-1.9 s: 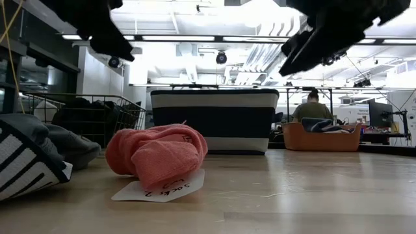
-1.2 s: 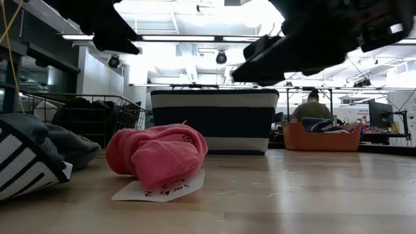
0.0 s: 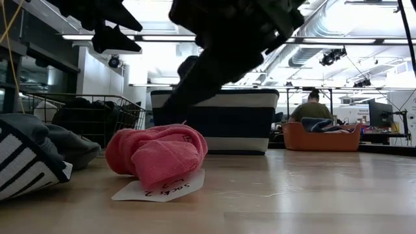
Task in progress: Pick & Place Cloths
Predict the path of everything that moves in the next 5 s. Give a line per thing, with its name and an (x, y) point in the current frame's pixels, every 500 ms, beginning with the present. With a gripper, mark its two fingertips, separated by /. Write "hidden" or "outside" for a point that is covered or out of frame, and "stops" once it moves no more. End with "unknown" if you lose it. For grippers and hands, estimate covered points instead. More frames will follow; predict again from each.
pink rolled socks with tag: (157, 158) (151, 160) (165, 151) (238, 76) (286, 61) (310, 83) (312, 113) (311, 127) (310, 132) (309, 125) (309, 125)
robot's right gripper: (177, 93)/(164, 108) (179, 138)/(165, 143) (175, 141)/(175, 142) (241, 71)/(241, 71) (292, 48)/(292, 48) (318, 69)/(318, 69) (314, 104)/(315, 104) (313, 134)/(313, 133) (312, 135)/(314, 135) (302, 118)/(314, 115) (307, 97)/(322, 96)

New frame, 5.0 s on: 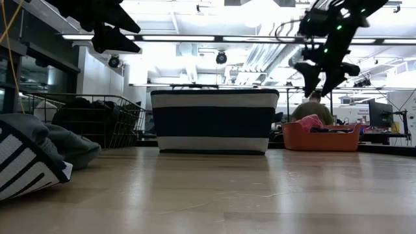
grey underwear with patterned waistband: (38, 153) (38, 153) (38, 153) (38, 153) (38, 153) (38, 153) (38, 153) (38, 153) (38, 153) (40, 153) (50, 146)
robot's left gripper: (139, 51)/(139, 32) (140, 51)/(139, 32) (140, 51)/(139, 32) (139, 51)/(138, 32) (139, 51)/(138, 32) (133, 68)/(134, 51) (118, 68)/(111, 44) (52, 119)/(5, 99) (3, 164)/outside outside outside
robot's right gripper: (307, 97)/(322, 96) (294, 76)/(296, 90) (301, 62)/(296, 80) (318, 46)/(309, 67) (329, 49)/(316, 70) (337, 52)/(321, 71) (331, 60)/(320, 79) stops

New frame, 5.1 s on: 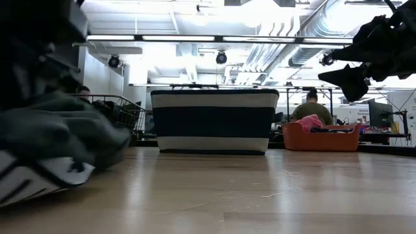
grey underwear with patterned waistband: (53, 144) (109, 107) (118, 31) (122, 37) (111, 59) (97, 85) (90, 101) (89, 108) stops
robot's left gripper: (21, 129)/(20, 129) (103, 45)/(103, 45) outside outside (113, 22)/(113, 22) (96, 64)/(96, 64) (112, 105)/(112, 105) (106, 129)/(106, 129) (112, 127)/(113, 127) (119, 103)/(125, 102) (89, 83)/(96, 83)

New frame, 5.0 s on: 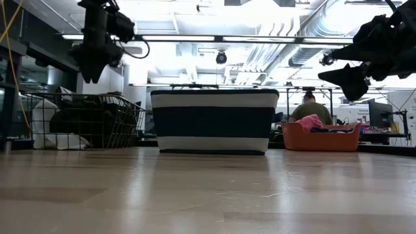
grey underwear with patterned waistband: (88, 106) (93, 110) (98, 113) (99, 110) stops
metal wire basket: (83, 122) (86, 122) (90, 122) stops
robot's left gripper: (89, 83)/(96, 83) (82, 103)/(82, 104) (98, 127)/(98, 127) (108, 110)/(108, 110) (112, 86)/(112, 86) (122, 43)/(122, 43) (86, 24)/(86, 24) (77, 22)/(77, 22) (87, 36)/(87, 36) (92, 46)/(91, 46) (89, 49)/(89, 49)

